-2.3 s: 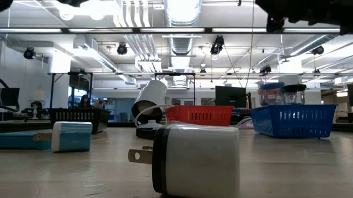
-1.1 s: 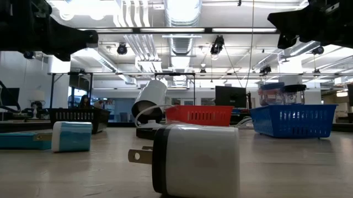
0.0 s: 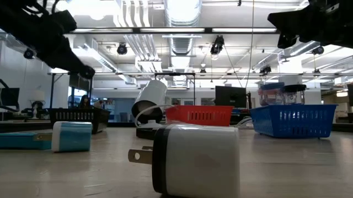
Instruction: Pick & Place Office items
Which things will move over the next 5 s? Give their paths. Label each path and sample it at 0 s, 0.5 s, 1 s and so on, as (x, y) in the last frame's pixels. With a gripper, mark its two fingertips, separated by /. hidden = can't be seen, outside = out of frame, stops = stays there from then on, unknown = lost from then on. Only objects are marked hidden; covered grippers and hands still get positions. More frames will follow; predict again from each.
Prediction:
small black gadget: (87, 72) (81, 97) (74, 109) (82, 104) (85, 103) (84, 110) hidden hidden hidden hidden hidden
robot's left gripper: (89, 73)/(89, 71) (82, 95)/(83, 96) (77, 108)/(77, 109) (82, 105)/(83, 105) (86, 100)/(87, 100) (84, 109)/(86, 112) (87, 112)/(88, 114) (88, 108)/(89, 112) (91, 90)/(91, 90) (106, 37)/(104, 34) (97, 6)/(97, 6)

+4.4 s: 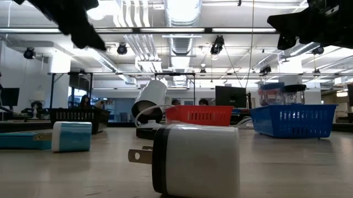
robot's left gripper: (106, 52)/(104, 47) (97, 3)/(97, 3) (90, 31)/(90, 31) (86, 41)/(86, 41) (88, 48)/(88, 48) (88, 47)/(88, 47) (88, 45)/(88, 45) (88, 37)/(88, 37) stops
robot's right gripper: (268, 20)/(268, 20) (268, 19)/(268, 19) (268, 20)/(268, 20) (267, 20)/(267, 20) (267, 23)/(267, 23) (267, 10)/(267, 10) (269, 5)/(269, 5) (335, 5)/(335, 5) outside outside outside

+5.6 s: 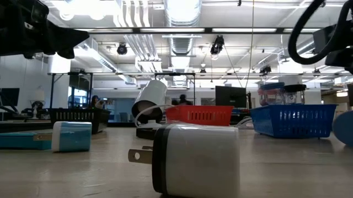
blue sand timer: (349, 129) (351, 129) (352, 129) (351, 129) (350, 127) (333, 95) (307, 48) hidden (268, 2) (264, 18) (239, 3)
robot's left gripper: (88, 35)/(88, 35) (88, 37)/(88, 37) (88, 41)/(88, 41) (88, 43)/(88, 43) (88, 41)/(88, 41) (88, 41)/(88, 41) (88, 41)/(88, 41) (88, 40)/(88, 40) (93, 43)/(93, 43) (96, 28)/(96, 28) (135, 32)/(135, 30)
robot's right gripper: outside outside outside outside/(335, 117) outside/(343, 140) outside/(341, 119) outside/(256, 5) outside outside outside/(257, 6) outside

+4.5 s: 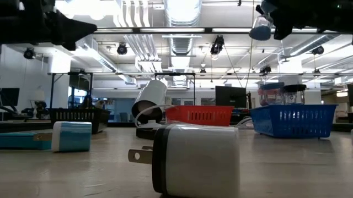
blue sand timer: (264, 18) (239, 3) (215, 6) (192, 10) (169, 15) (165, 18) (166, 19) (169, 10) (168, 20) (167, 21) (166, 23)
robot's left gripper: (96, 28)/(96, 28) (135, 32)/(135, 30) (162, 21)/(156, 9) (174, 31)/(171, 17) (177, 30)/(176, 17) (177, 31)/(177, 24) (177, 30)/(176, 26) (172, 44)/(170, 40) (168, 53)/(165, 50) (166, 55)/(164, 52) (166, 55)/(164, 53)
robot's right gripper: outside/(257, 6) outside outside outside/(176, 4) outside outside outside/(162, 1) outside/(175, 9) (182, 8)/(176, 16) (168, 20)/(162, 24) (170, 21)/(165, 24)

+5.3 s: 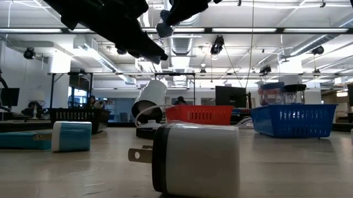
blue sand timer: (166, 23) (199, 22) (233, 22) (266, 27) (297, 57) (306, 76) (307, 87) (308, 94) (308, 103) (308, 106) (309, 106)
blue sand timer: (274, 108) (274, 108) (274, 108) (274, 108) (274, 108) (275, 108) (279, 108) (279, 108) (280, 107) stops
robot's left gripper: (166, 56)/(163, 53) (165, 49)/(160, 40) (123, 21)/(114, 10) (96, 22)/(96, 22) (95, 23)/(95, 23) (95, 24)/(95, 23) stops
robot's right gripper: (170, 22)/(165, 25) (182, 20)/(176, 24) outside/(207, 5) (267, 8)/(259, 19) (301, 35)/(293, 44) (307, 60)/(301, 64) (309, 72)/(303, 75) (311, 83)/(305, 85) (313, 91)/(306, 92) (311, 92)/(303, 92) (313, 91)/(302, 92)

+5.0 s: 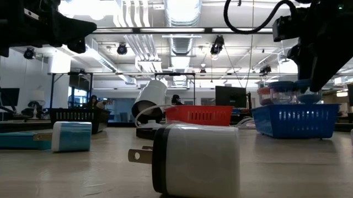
robot's left gripper: (95, 26)/(95, 26) (95, 26)/(95, 26) (94, 25)/(94, 25) (97, 38)/(97, 38) (98, 40)/(98, 40) (98, 39)/(98, 38) (120, 50)/(120, 50) (151, 91)/(142, 92) (161, 116)/(138, 120) (163, 130)/(137, 136) (154, 138)/(138, 142)
robot's right gripper: (313, 91)/(302, 92) (300, 47)/(288, 54) outside (281, 3)/(281, 3) (286, 6)/(286, 6) (297, 17)/(296, 17) (296, 17)/(296, 18) (296, 23)/(296, 23) (296, 26)/(296, 26) stops

